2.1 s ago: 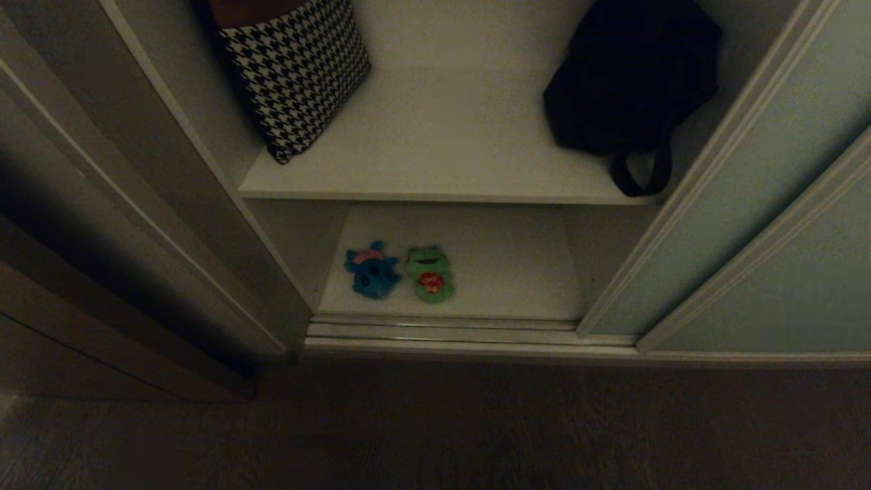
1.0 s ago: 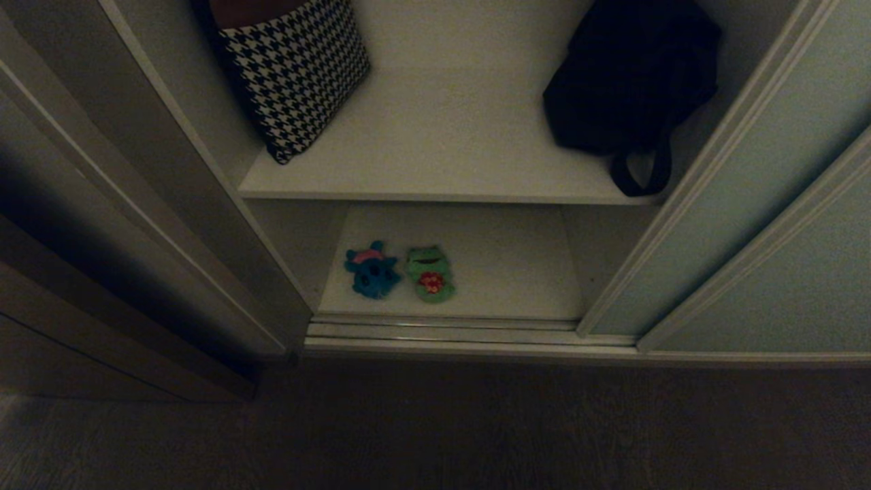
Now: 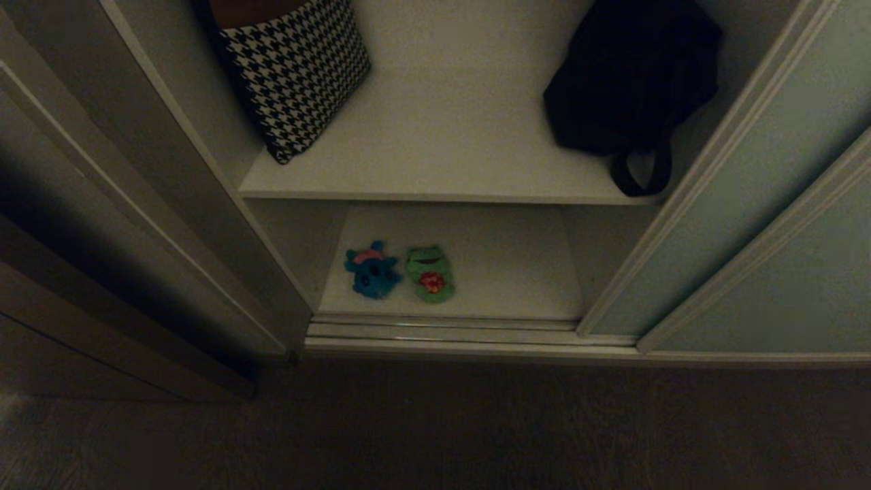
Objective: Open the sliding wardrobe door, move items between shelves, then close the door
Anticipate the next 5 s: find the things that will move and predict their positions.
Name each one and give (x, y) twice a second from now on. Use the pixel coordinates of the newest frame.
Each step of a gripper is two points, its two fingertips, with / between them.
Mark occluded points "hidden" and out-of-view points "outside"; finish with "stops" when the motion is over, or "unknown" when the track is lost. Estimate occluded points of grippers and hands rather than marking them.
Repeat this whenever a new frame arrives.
robot's right gripper: outside outside outside outside outside outside outside outside outside outside (837, 144)/(838, 144)

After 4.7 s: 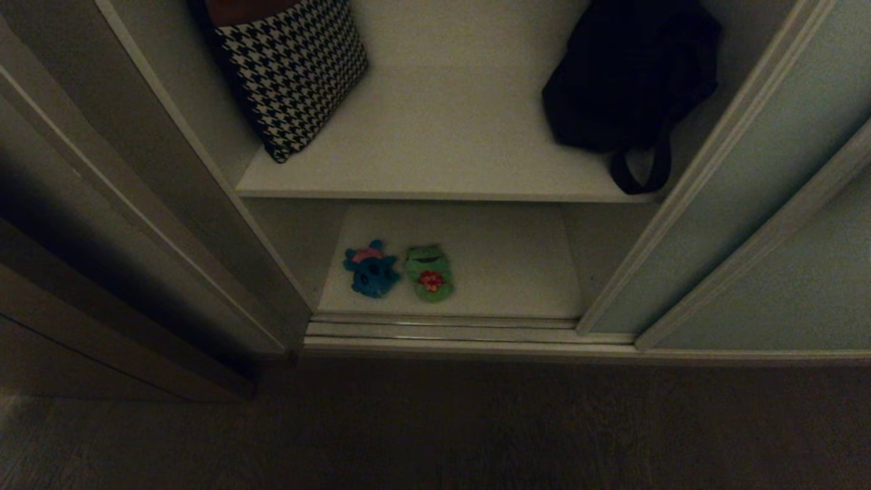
pale green sliding wardrobe door: (793, 275) (780, 251) (750, 205) (714, 190) (678, 180) (645, 171) (627, 167) (611, 163) (606, 162) stops
robot's right gripper: (866, 144)/(867, 144) (802, 145)/(803, 146) (751, 150)/(752, 150) outside outside outside outside outside outside outside outside

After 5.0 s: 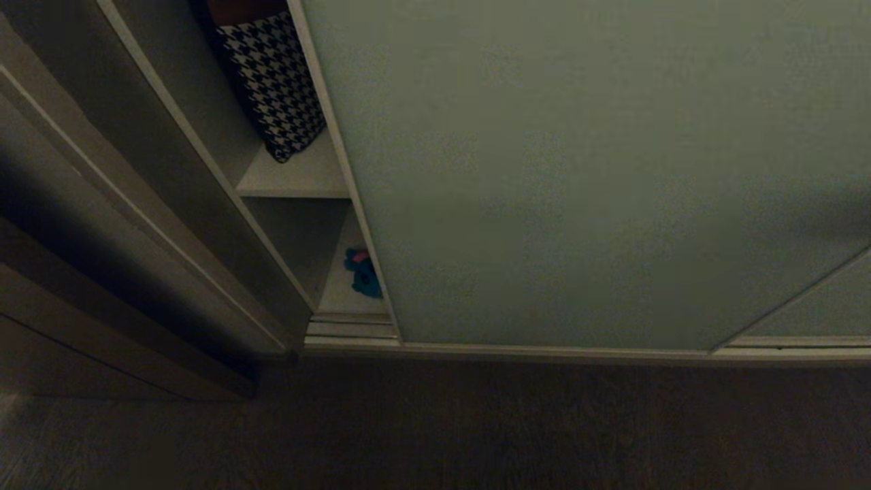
pale green sliding wardrobe door: (602, 162) (596, 161) (574, 158) (551, 155) (528, 153) (516, 152) (511, 151) (510, 151) (510, 151) (501, 150) (489, 149)
robot's right gripper: outside outside outside outside outside outside outside outside (832, 182)/(833, 183) (810, 183)/(811, 184) (802, 179)/(802, 180)

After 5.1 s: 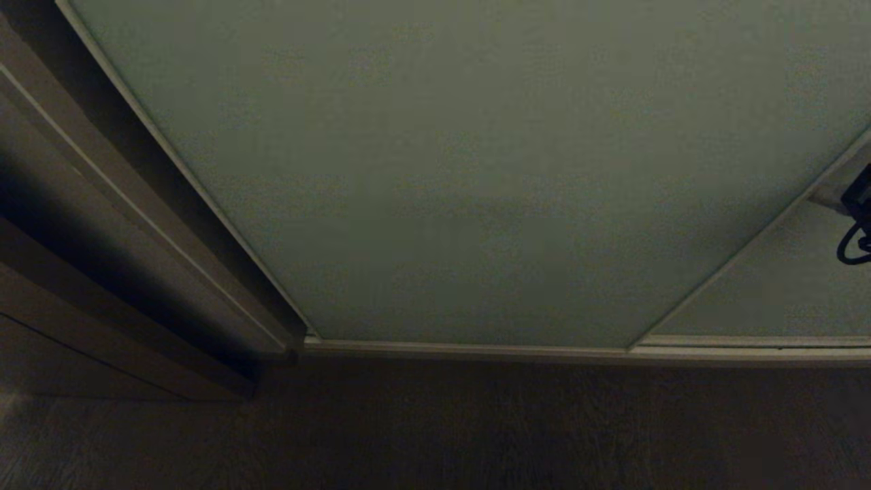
pale green sliding wardrobe door: (487, 148) (465, 146) stops
robot's right gripper: (801, 180)/(801, 180) (807, 214)/(808, 214) (844, 274)/(845, 275) outside outside outside stops

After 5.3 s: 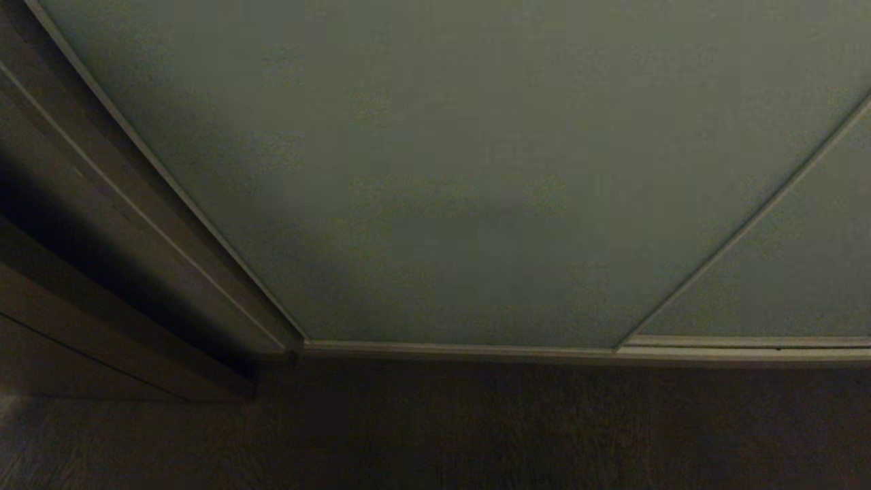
pale green sliding wardrobe door: (467, 147) (467, 147) (467, 147) (469, 147) (483, 148) (498, 150) (508, 151) (535, 154) (564, 157) (601, 163) (641, 170)
robot's left gripper: outside outside outside outside outside outside outside outside outside (251, 2)/(252, 2) (339, 25)/(340, 25)

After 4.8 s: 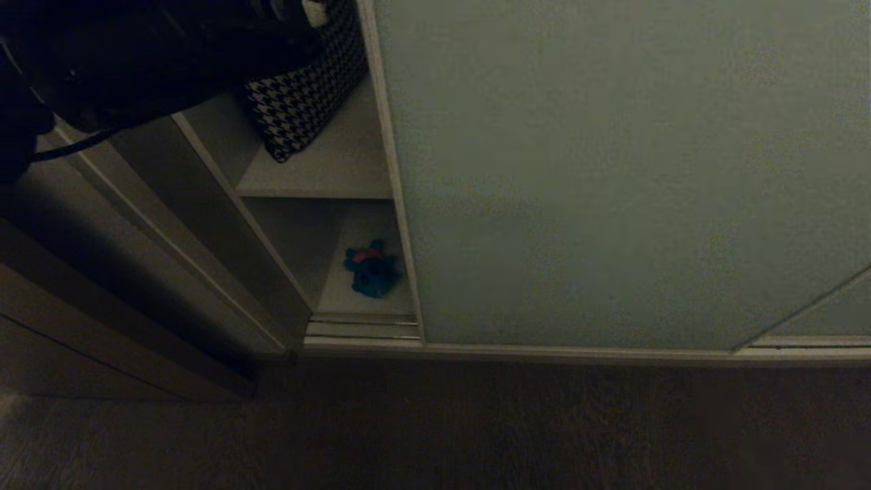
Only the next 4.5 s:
pale green sliding wardrobe door: (627, 167) (662, 173) (688, 179) (706, 185) (723, 191) (739, 197) (751, 203) (760, 209) (764, 214) (766, 216)
robot's left gripper: (313, 19)/(314, 19) (379, 16)/(380, 15) (452, 42)/(454, 42) (531, 74)/(533, 74) (547, 72)/(548, 72) (318, 53)/(319, 53) (30, 230)/(32, 230) outside outside outside

